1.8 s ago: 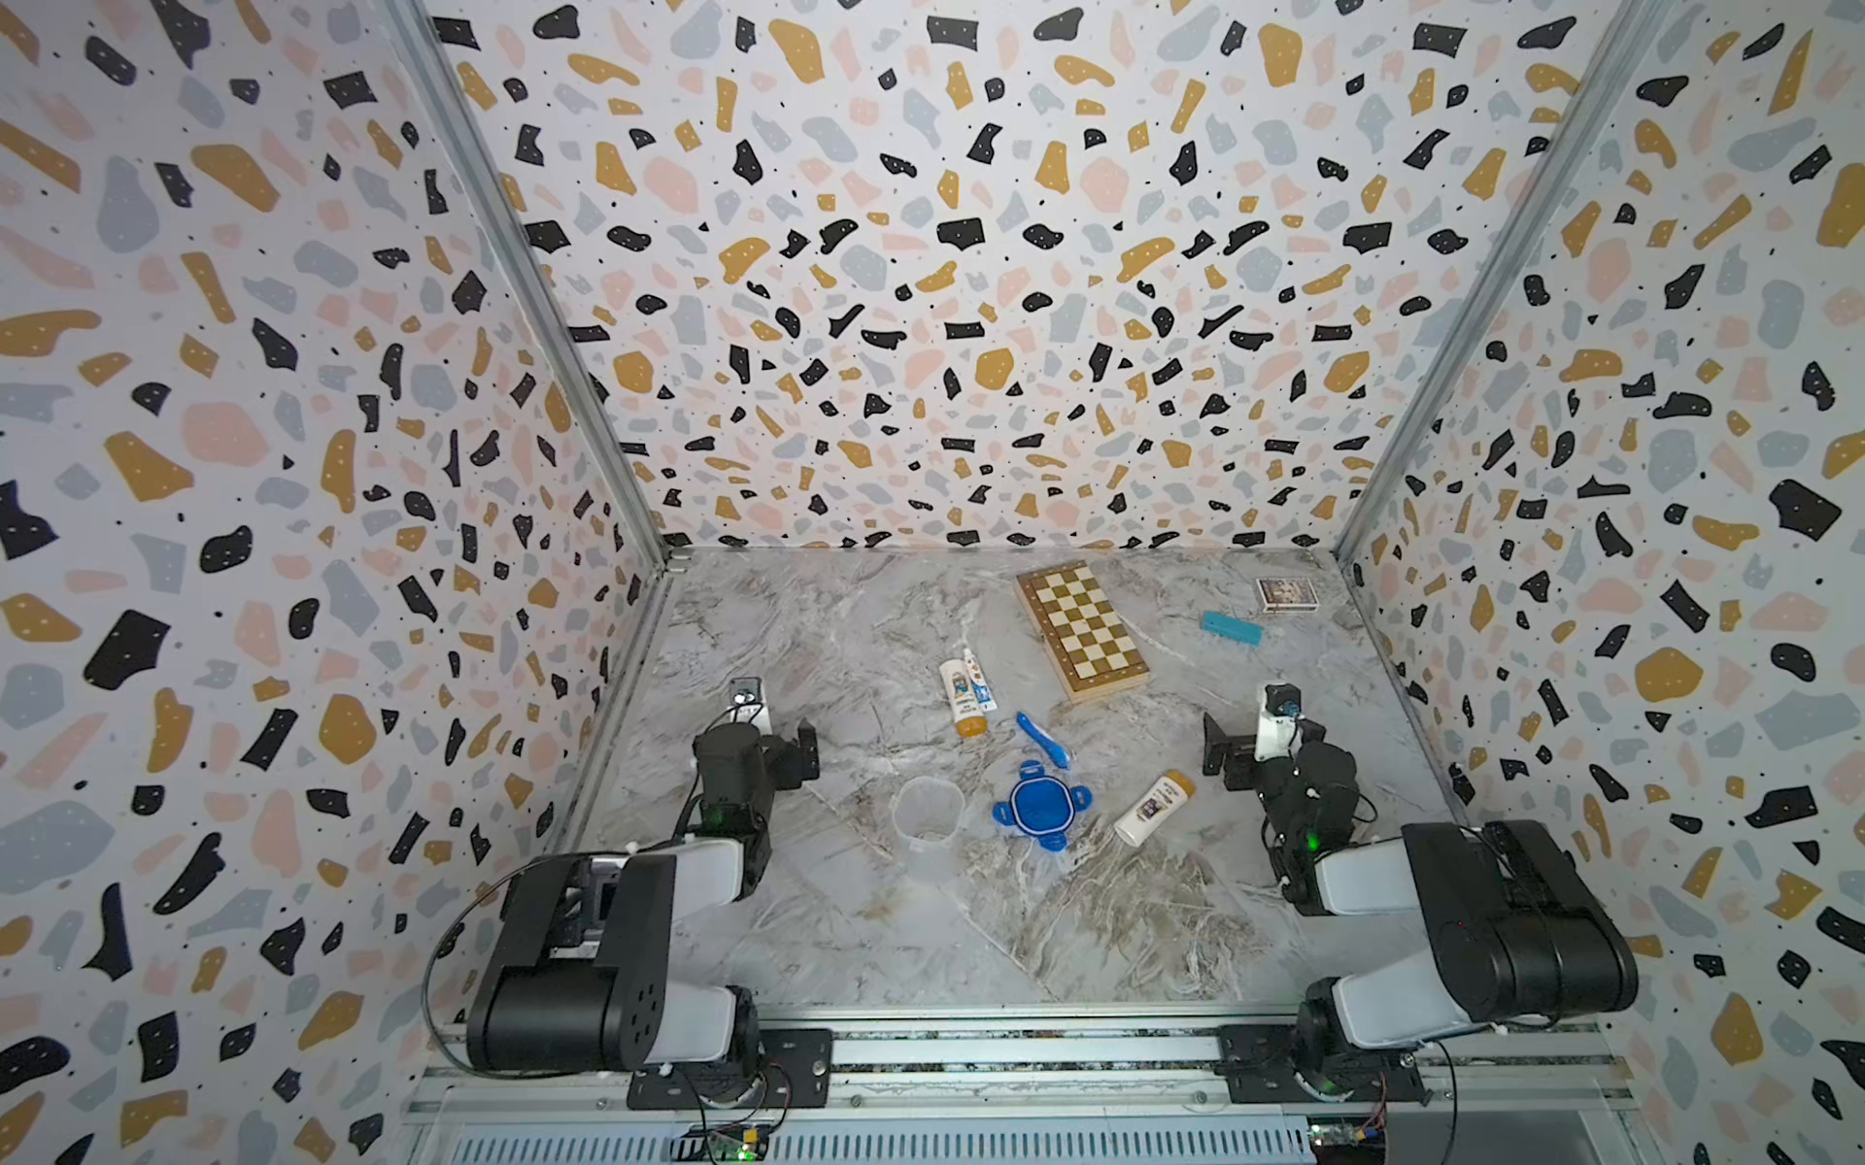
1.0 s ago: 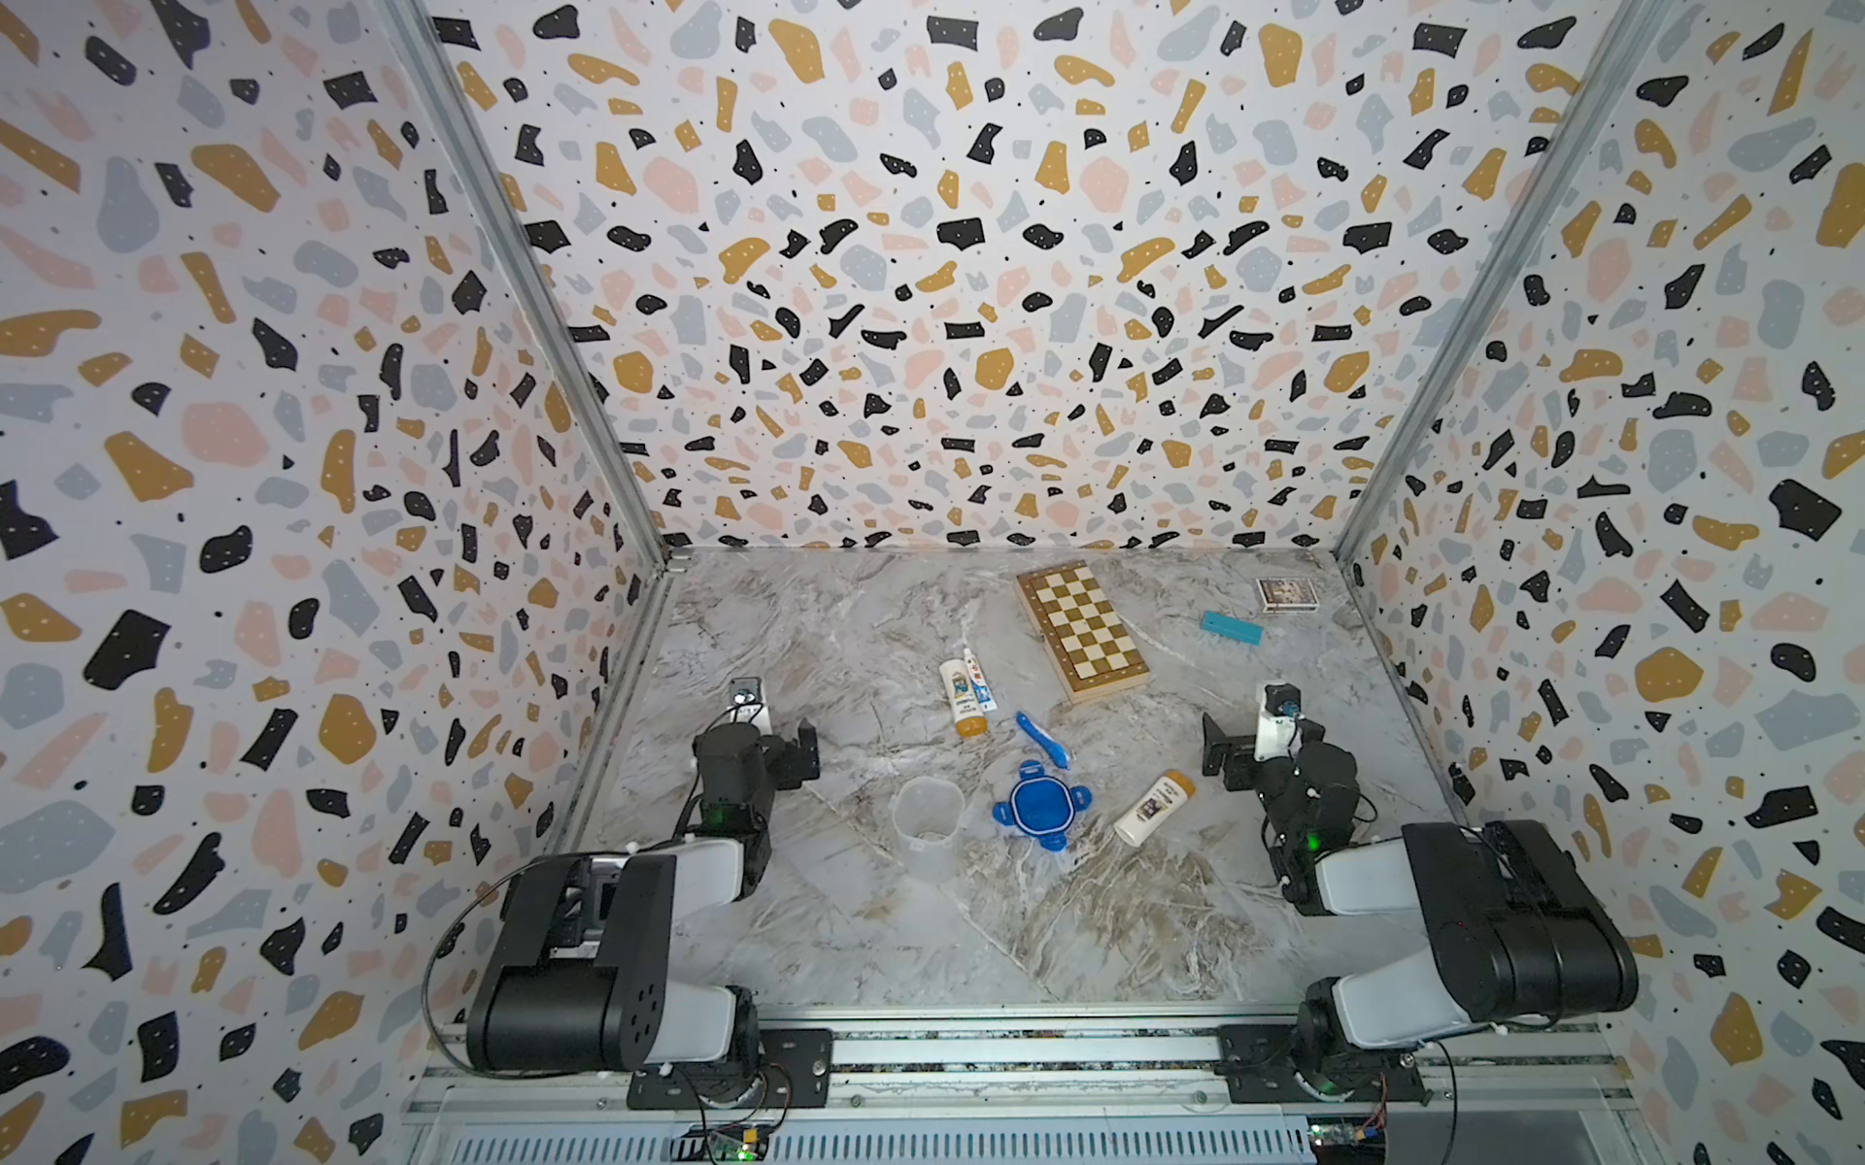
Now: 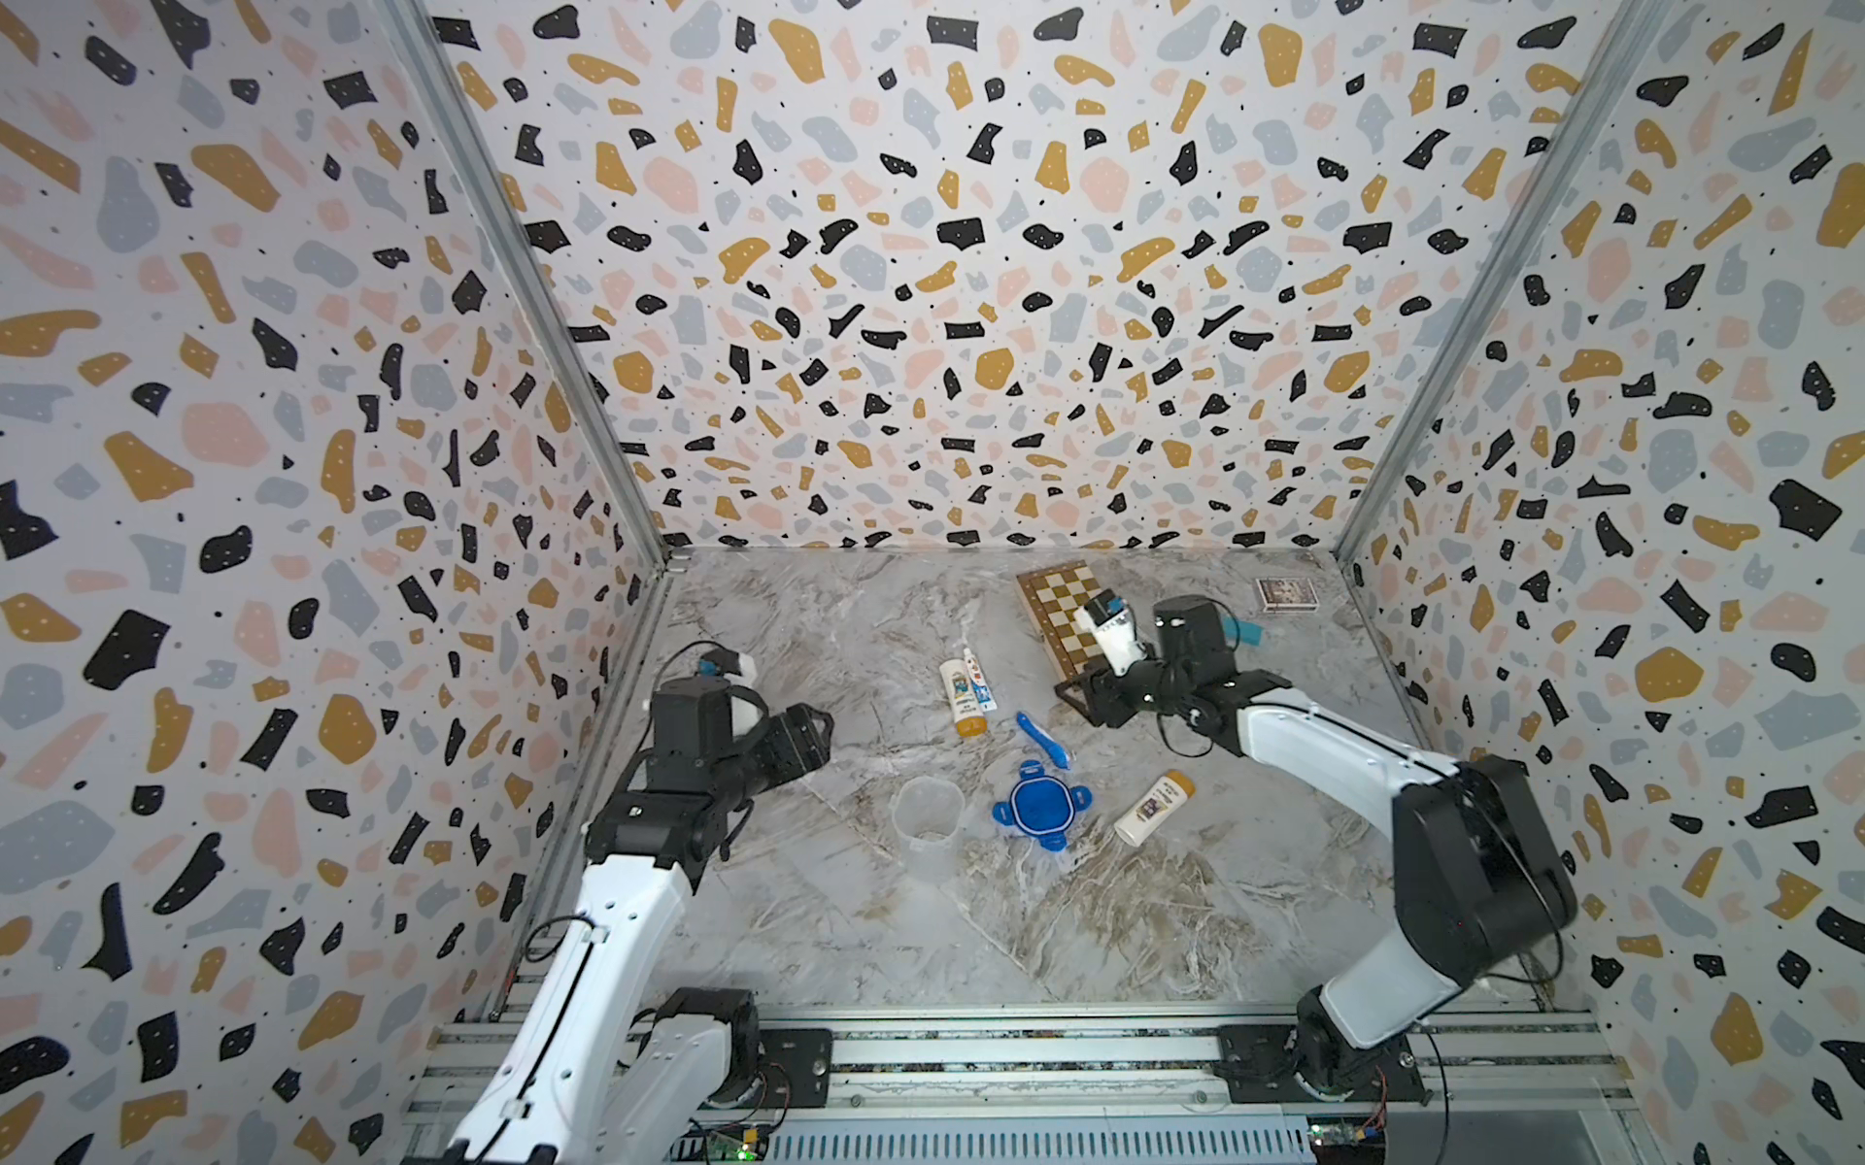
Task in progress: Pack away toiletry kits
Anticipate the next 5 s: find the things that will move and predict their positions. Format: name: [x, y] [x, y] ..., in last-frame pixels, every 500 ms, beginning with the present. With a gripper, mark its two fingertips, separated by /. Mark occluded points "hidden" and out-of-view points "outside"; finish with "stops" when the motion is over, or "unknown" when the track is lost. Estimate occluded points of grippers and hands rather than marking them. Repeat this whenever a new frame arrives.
white bottle with orange cap: [962, 696] [962, 696] [962, 696] [963, 698] [977, 670] [999, 648] [1000, 691] [991, 703] [986, 700] [976, 690] [970, 658]
left gripper: [830, 714]/[828, 743] [872, 735]/[862, 762] [892, 754]/[880, 775] [895, 769]/[884, 786] [898, 778]/[886, 792] [899, 775]/[887, 791] [907, 743]/[896, 765] [943, 693]/[935, 720] [979, 686]/[971, 705] [983, 687]/[976, 700] [976, 652]/[970, 667]
right gripper: [1055, 693]/[1090, 670] [968, 686]/[995, 672] [944, 690]/[976, 682] [950, 699]/[978, 692] [966, 684]/[991, 675] [987, 669]/[1011, 654] [994, 704]/[1014, 687] [992, 719]/[1004, 695] [978, 717]/[990, 693] [969, 714]/[983, 691] [1049, 699]/[1040, 679]

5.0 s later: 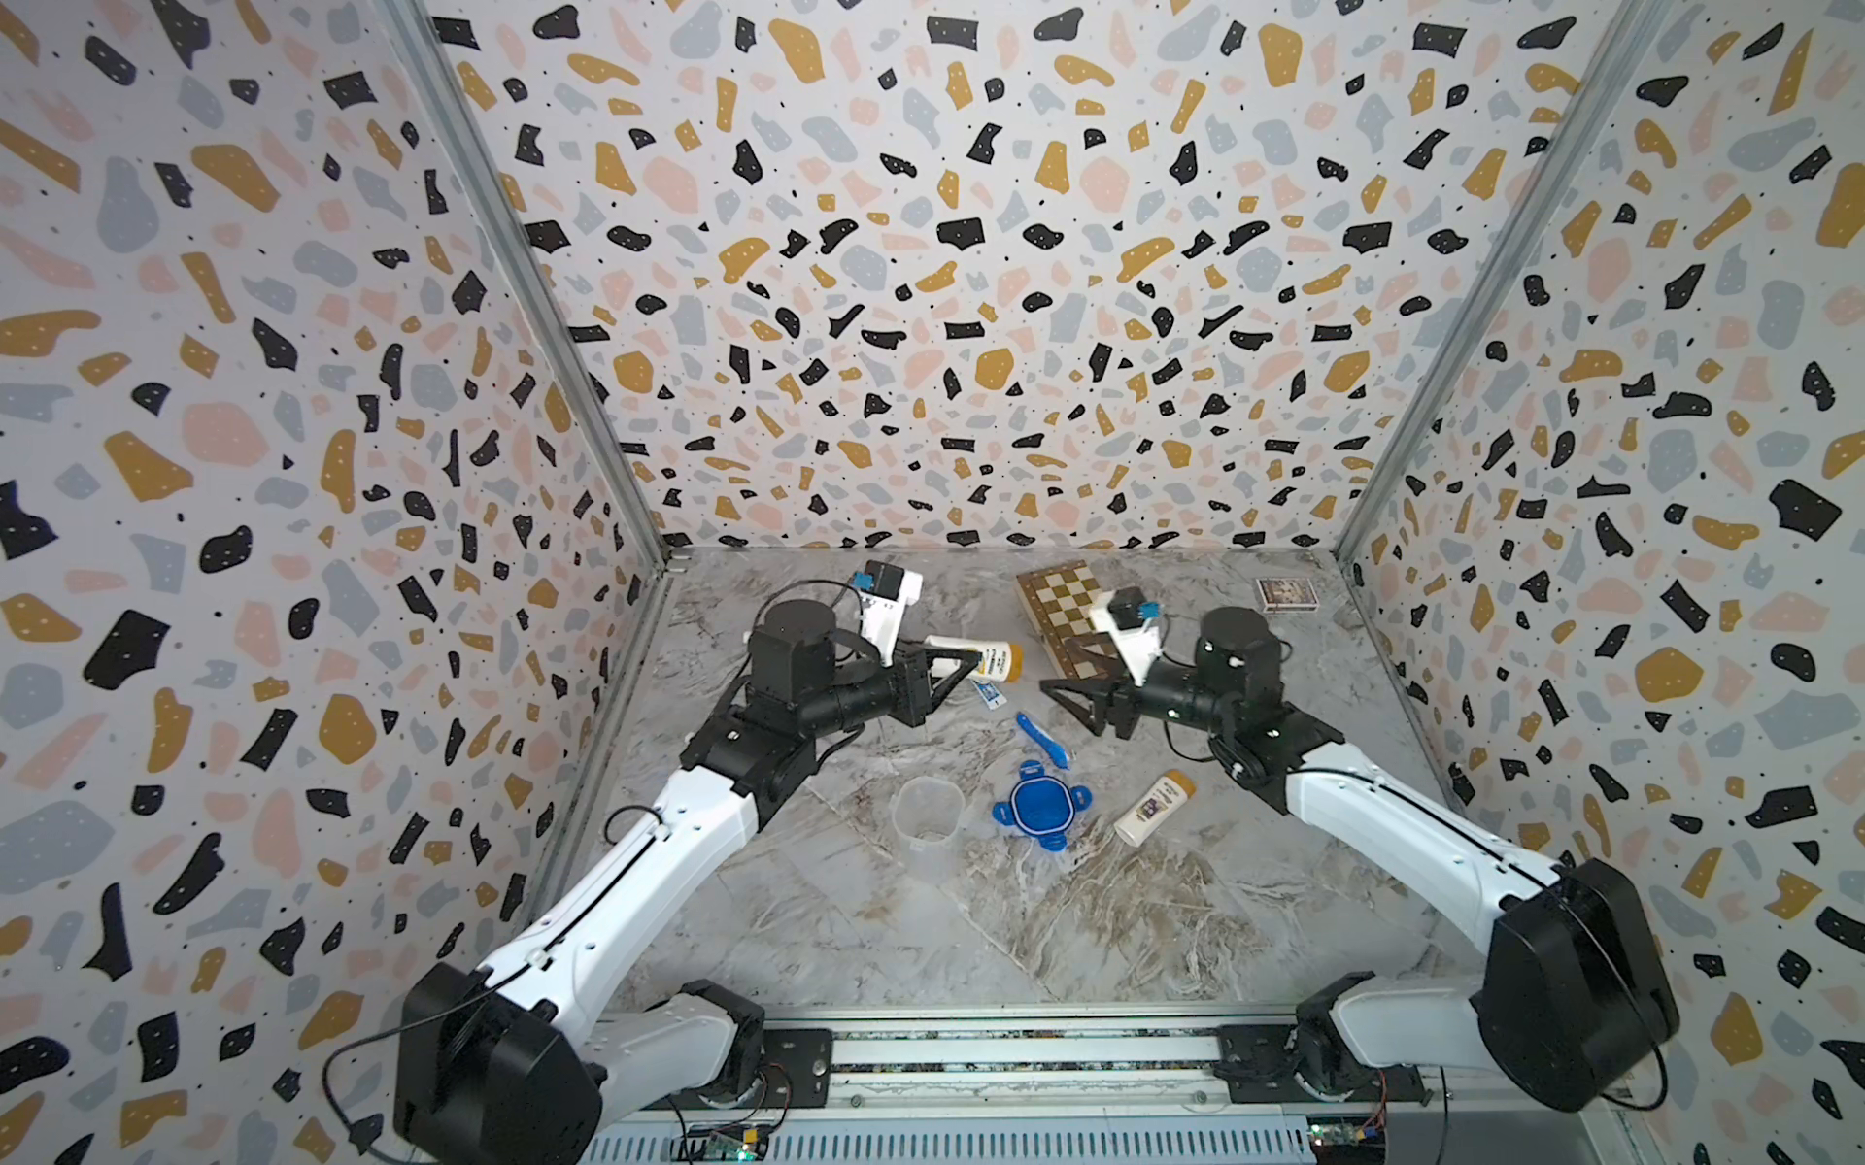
white bottle with orange cap: [970, 658] [990, 647] [1005, 639] [1005, 641] [968, 685] [947, 745] [935, 786] [927, 800] [921, 809] stops
left gripper: [976, 652]/[970, 667] [991, 646]/[983, 660] [1005, 642]/[997, 657] [992, 644]/[986, 661] [918, 695]/[912, 712] [889, 754]/[883, 768] [889, 775]/[881, 787] [898, 783]/[889, 797] [906, 794]/[897, 810] stops
right gripper: [1049, 699]/[1040, 679] [1041, 683]/[1044, 661] [1030, 667]/[1043, 644] [1021, 662]/[1036, 641] [987, 701]/[1002, 678] [966, 753]/[980, 734] [952, 786]/[967, 770] [962, 768]/[982, 750] [976, 742]/[1003, 720] [991, 736]/[1018, 711] [1004, 733]/[1030, 707]

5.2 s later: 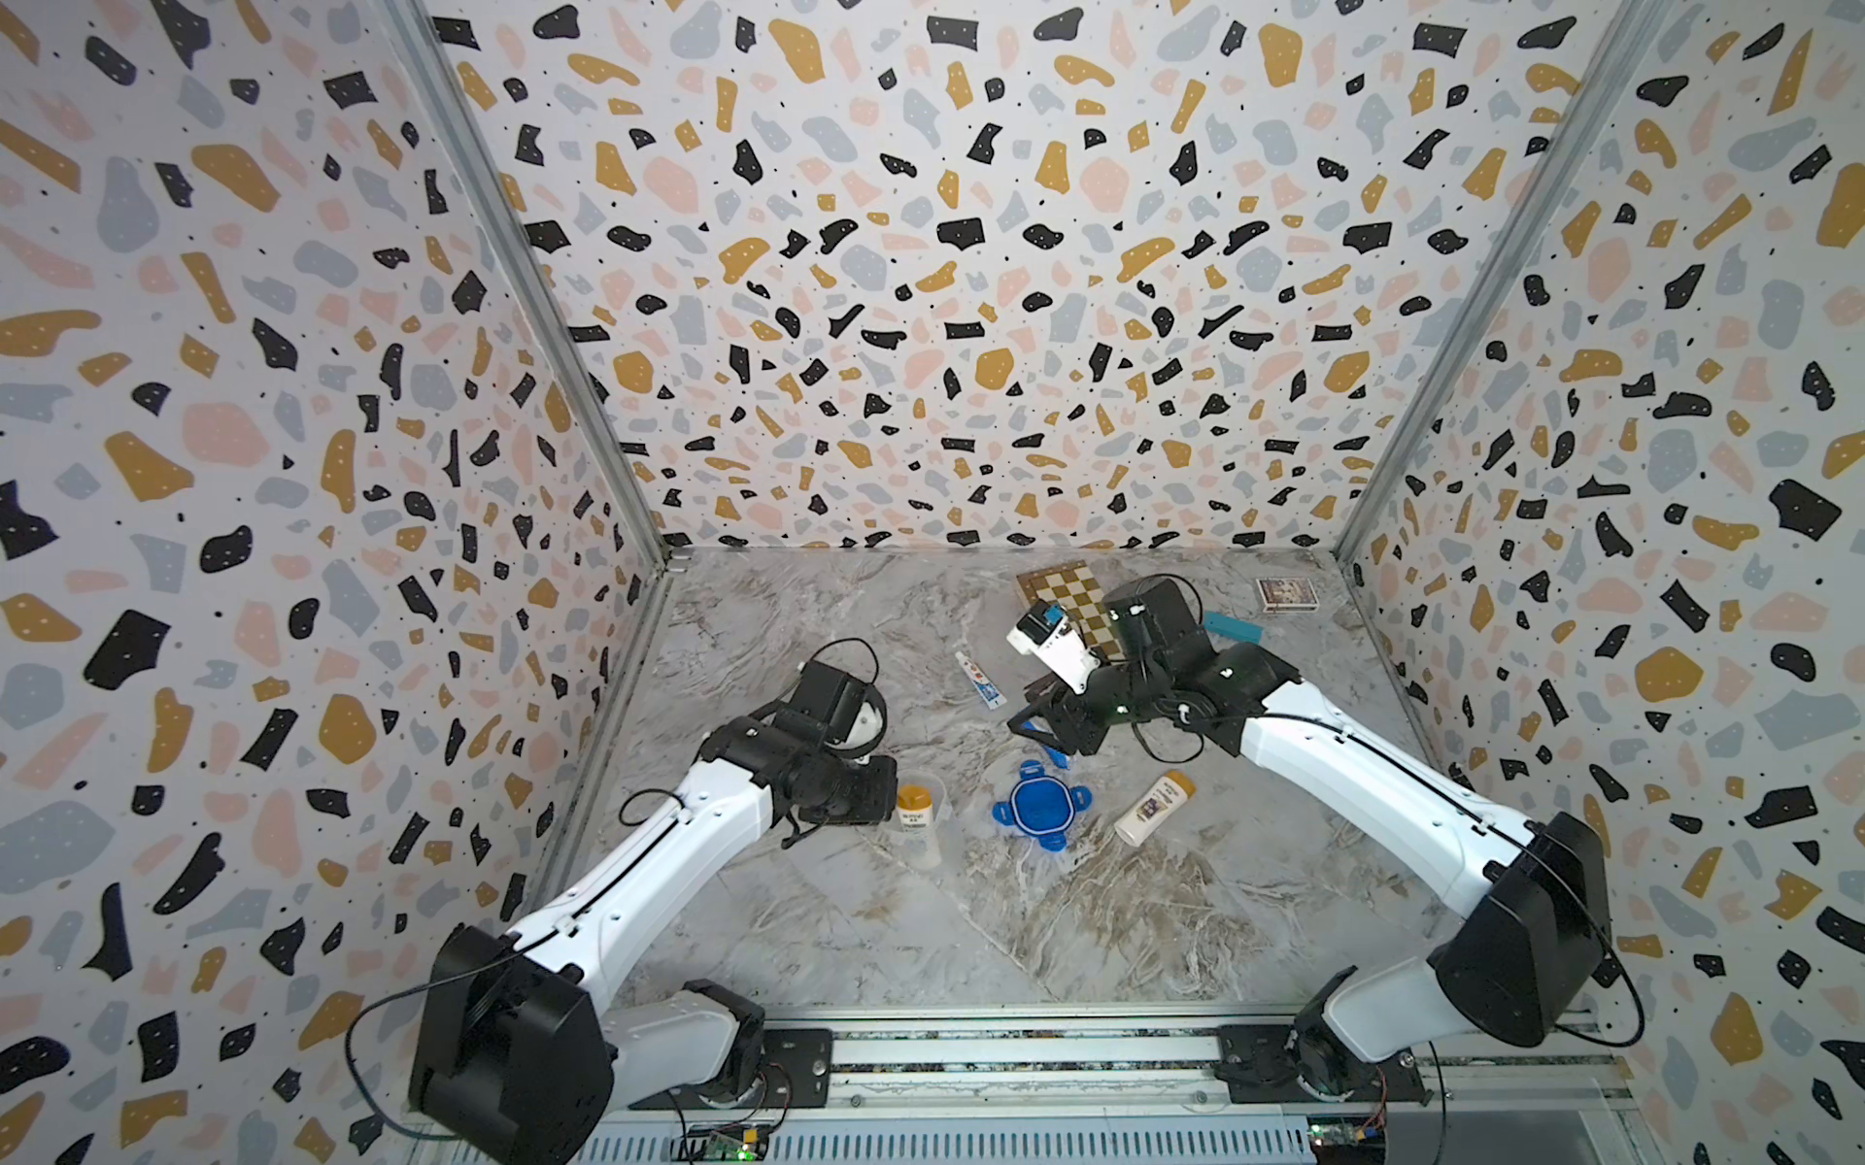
small toothpaste tube: [979, 679] [979, 679] [979, 679] [979, 679] [982, 681] [979, 684] [938, 693] [911, 735] [908, 782] [906, 803] [906, 807]
left gripper: [895, 786]/[889, 813] [899, 766]/[891, 790] [900, 757]/[892, 781] [900, 755]/[892, 781] [873, 750]/[866, 778] [863, 761]/[854, 783] [873, 765]/[864, 783] [868, 760]/[860, 781] [868, 760]/[860, 781] [875, 764]/[866, 782] [883, 769]/[874, 783]
right gripper: [1008, 728]/[1035, 702] [981, 687]/[1003, 671] [966, 676]/[989, 665] [962, 686]/[988, 674] [966, 692]/[988, 683] [973, 693]/[987, 683] [930, 698]/[944, 683] [904, 734]/[916, 714] [895, 751]/[909, 718] [959, 750]/[976, 722] [1047, 739]/[1067, 726]

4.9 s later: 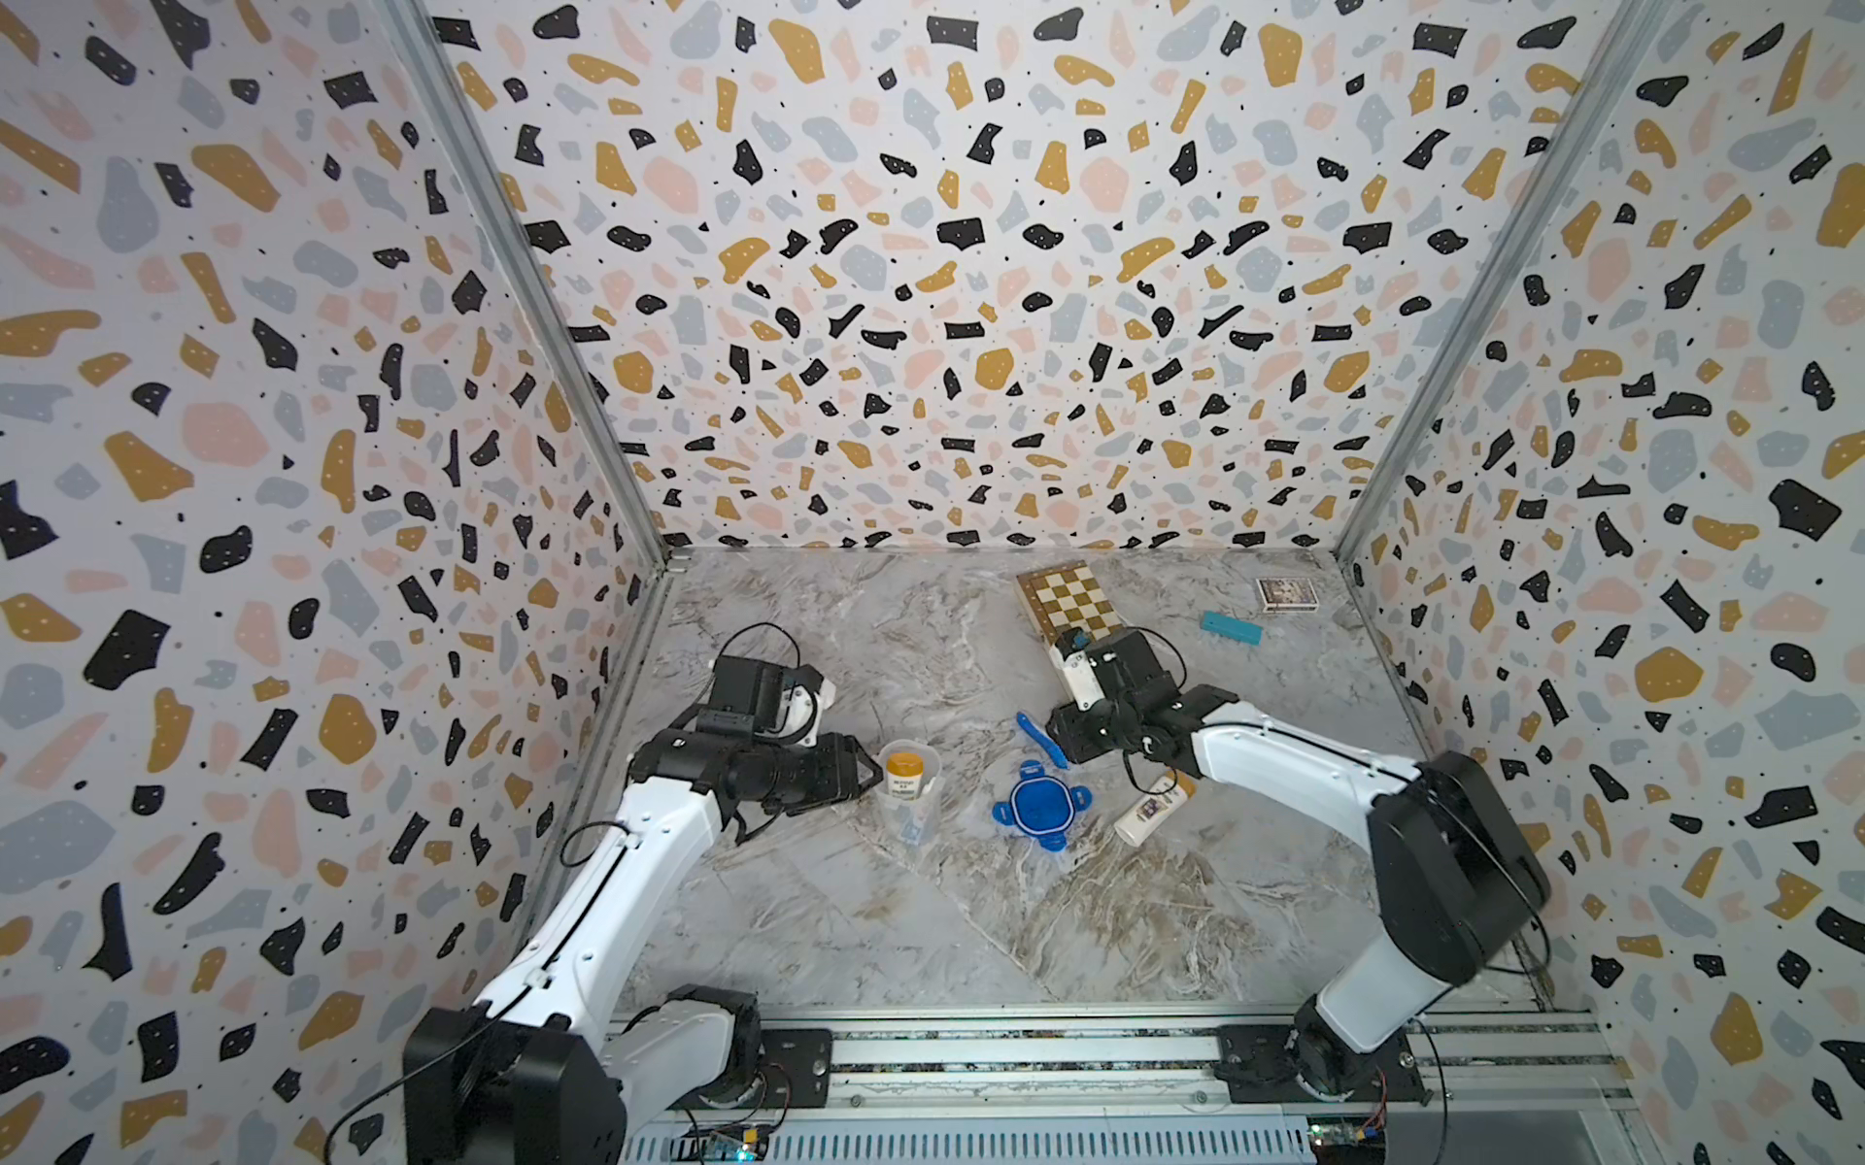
blue toothbrush: [1040, 740] [1042, 740] [1036, 726] [973, 699] [912, 734] [909, 807] stops
right gripper: [1049, 740]/[1069, 725] [1036, 738]/[1057, 727] [1023, 722]/[1042, 713] [959, 690]/[973, 676] [898, 725]/[912, 708] [898, 737]/[918, 702] [1099, 734]/[1122, 714] [1151, 783]/[1177, 763] [1152, 793]/[1180, 789] [1132, 785]/[1162, 790] [1128, 793]/[1159, 799]

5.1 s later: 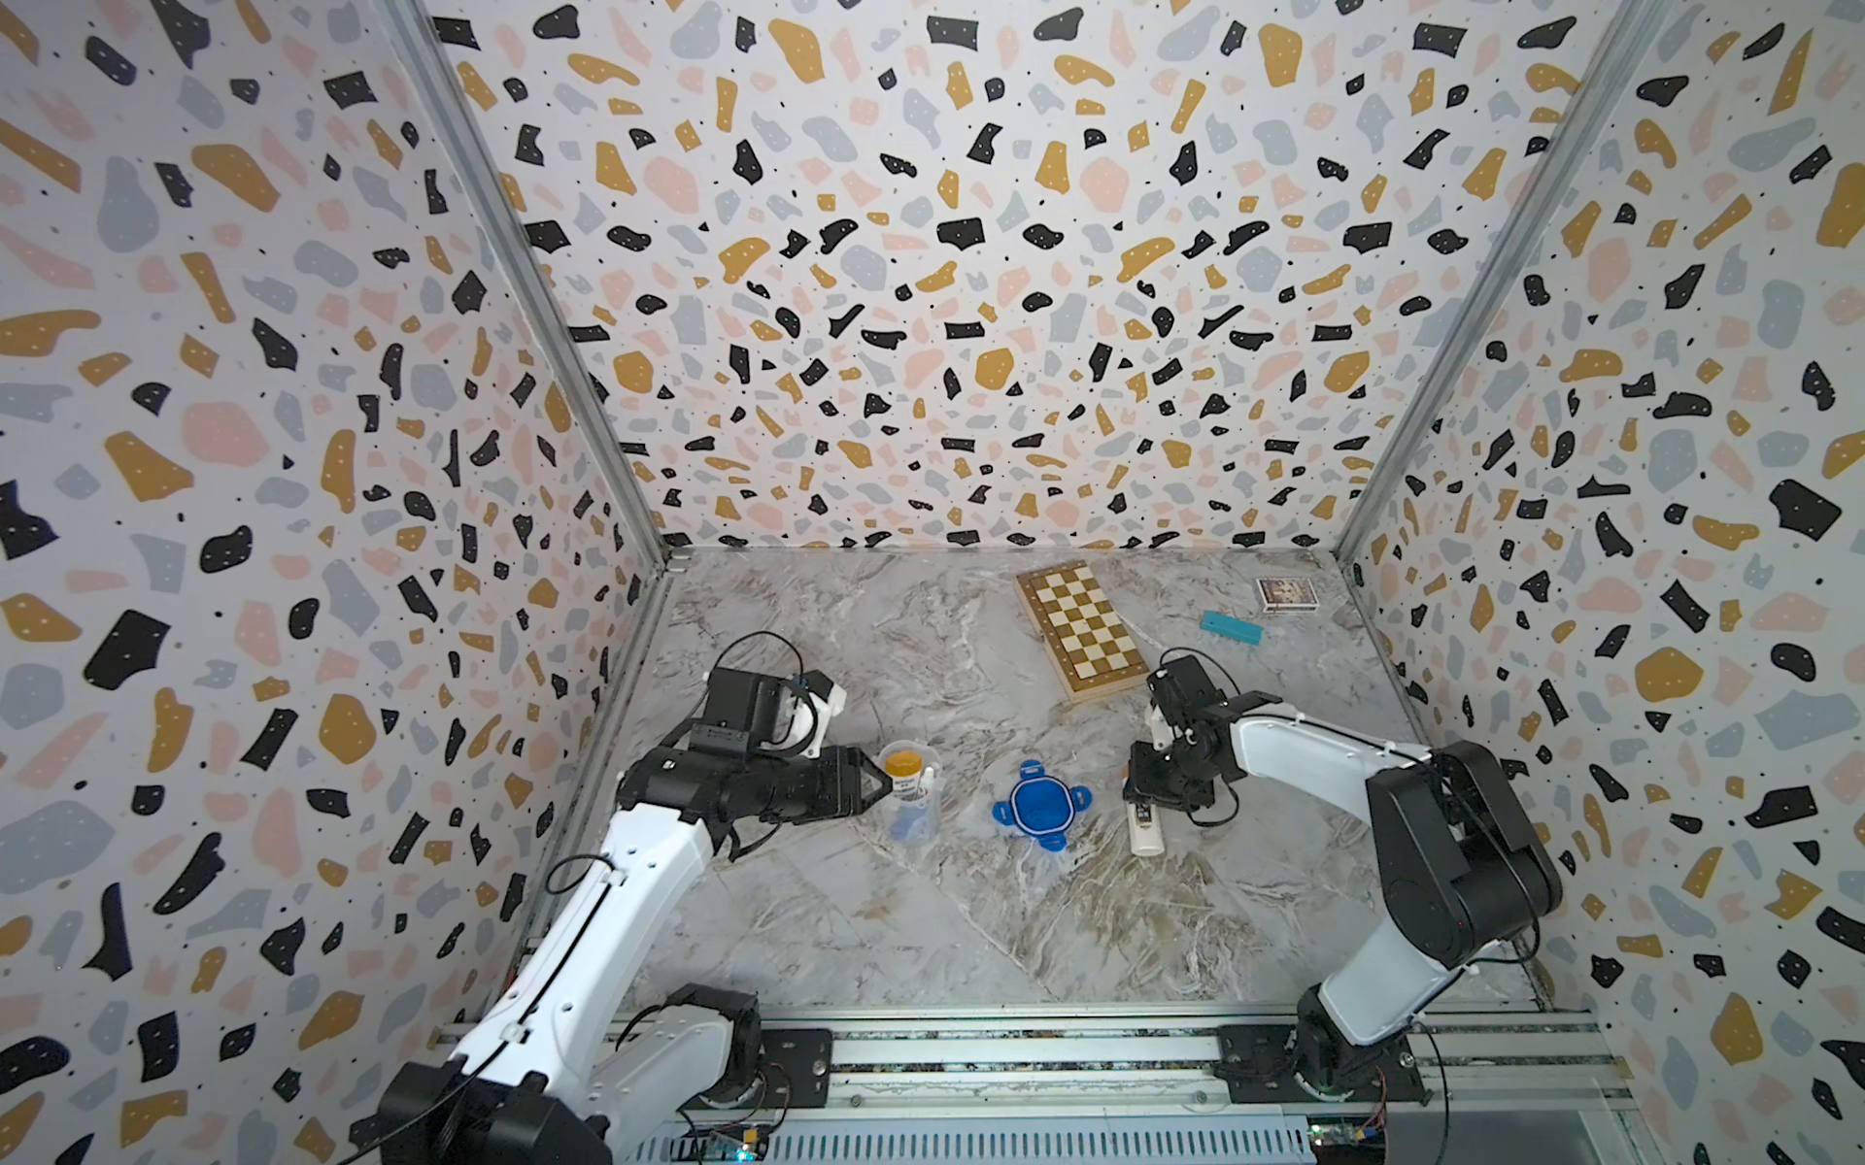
white bottle with orange cap: [1145, 815] [1027, 772] [909, 728] [900, 746] [889, 769] [889, 769] [889, 769] [892, 772] stops
left gripper: [892, 778]/[883, 792] [877, 772]/[868, 788] [863, 766]/[854, 783] stops
right gripper: [1128, 795]/[1160, 801] [1011, 763]/[1039, 759] [895, 731]/[918, 716] [883, 743]/[915, 728] [912, 725]/[944, 693] [900, 751]/[921, 711] [889, 766]/[889, 728] [874, 772]/[880, 737] [880, 767]/[892, 736] stops

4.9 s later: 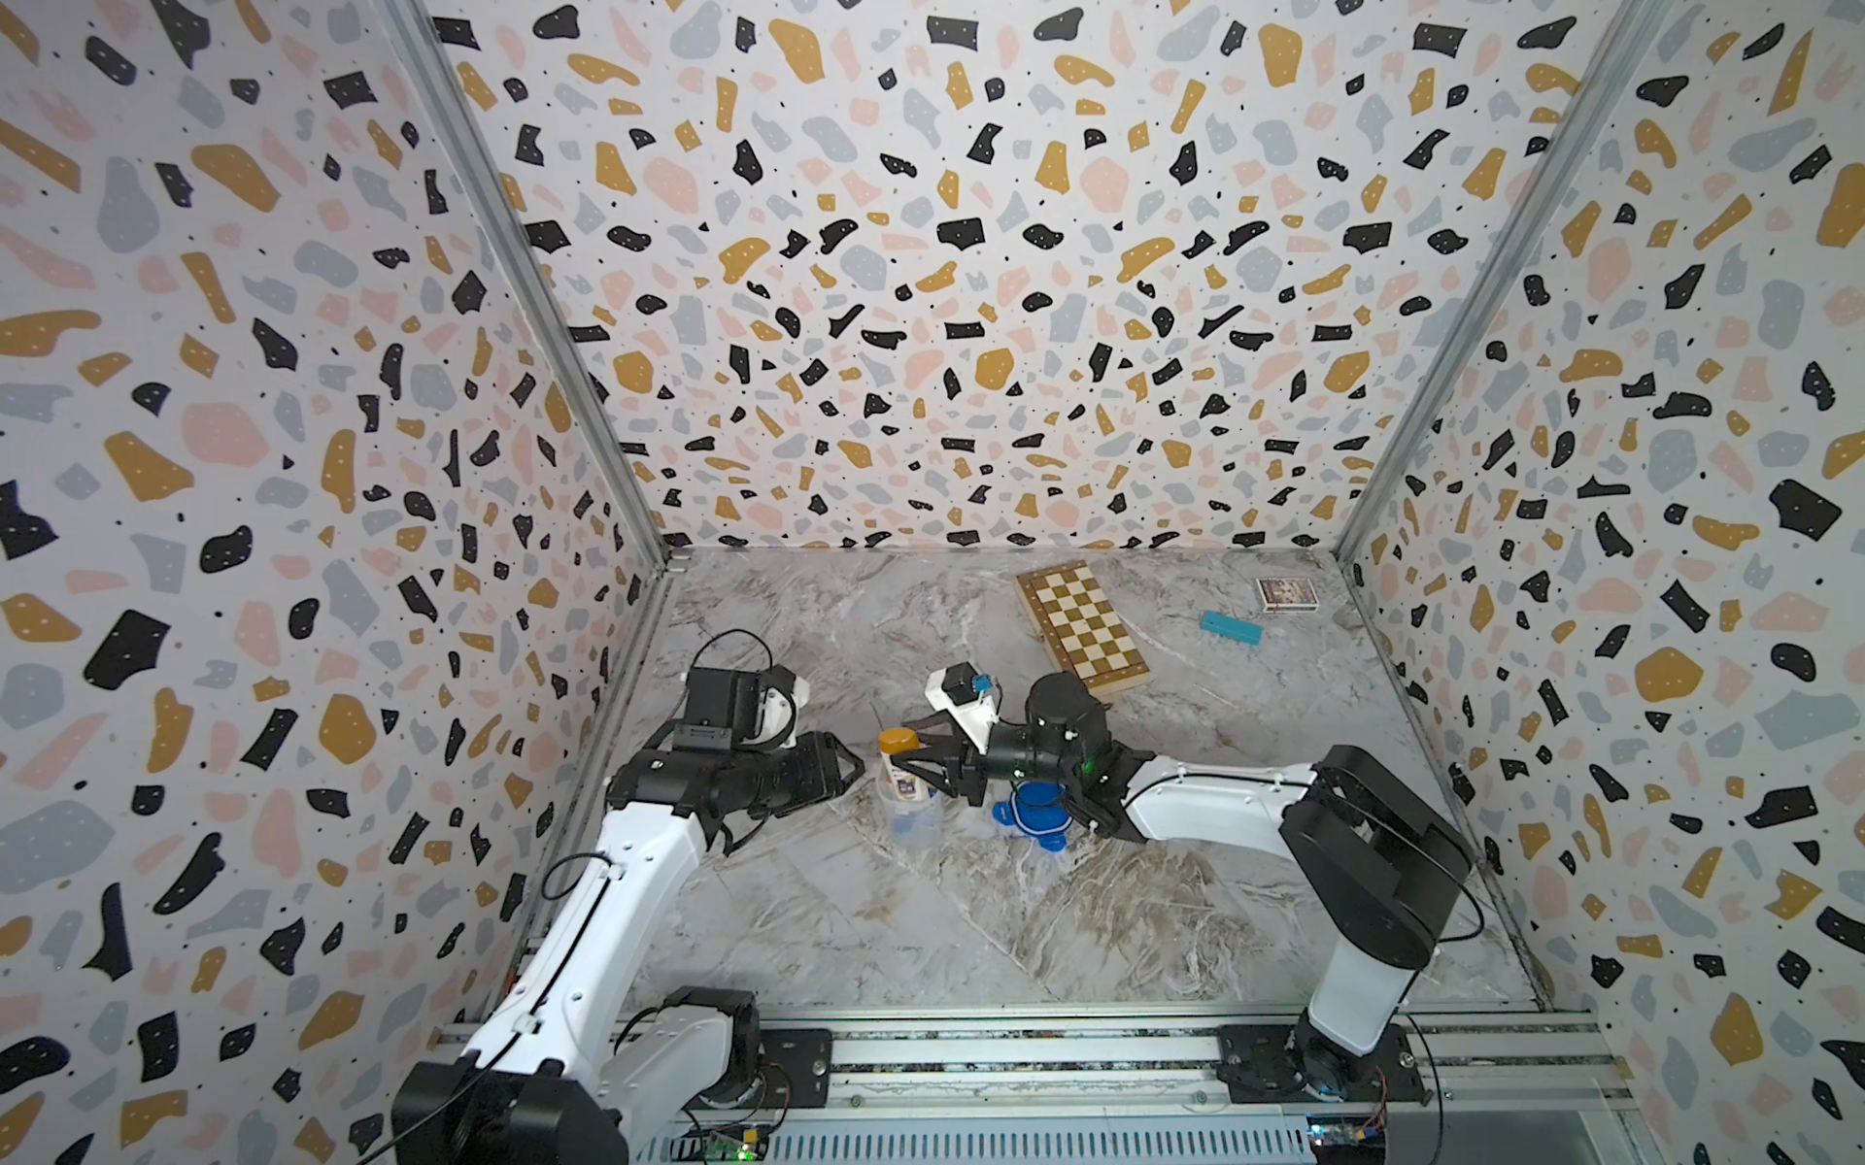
left gripper: [866, 760]/[857, 778] [866, 760]/[857, 778] [866, 760]/[857, 777] [866, 758]/[857, 775] [868, 751]/[860, 772] [985, 728]/[970, 754] [1067, 781]/[1049, 798] [1062, 801]/[1035, 813] stops
right gripper: [886, 760]/[903, 725] [892, 760]/[900, 736] [892, 771]/[901, 759] [892, 784]/[903, 770] [883, 728]/[898, 699] [1093, 737]/[1107, 719] [1101, 772]/[1113, 754] [1091, 786]/[1103, 773] [1078, 796]/[1090, 784] stops

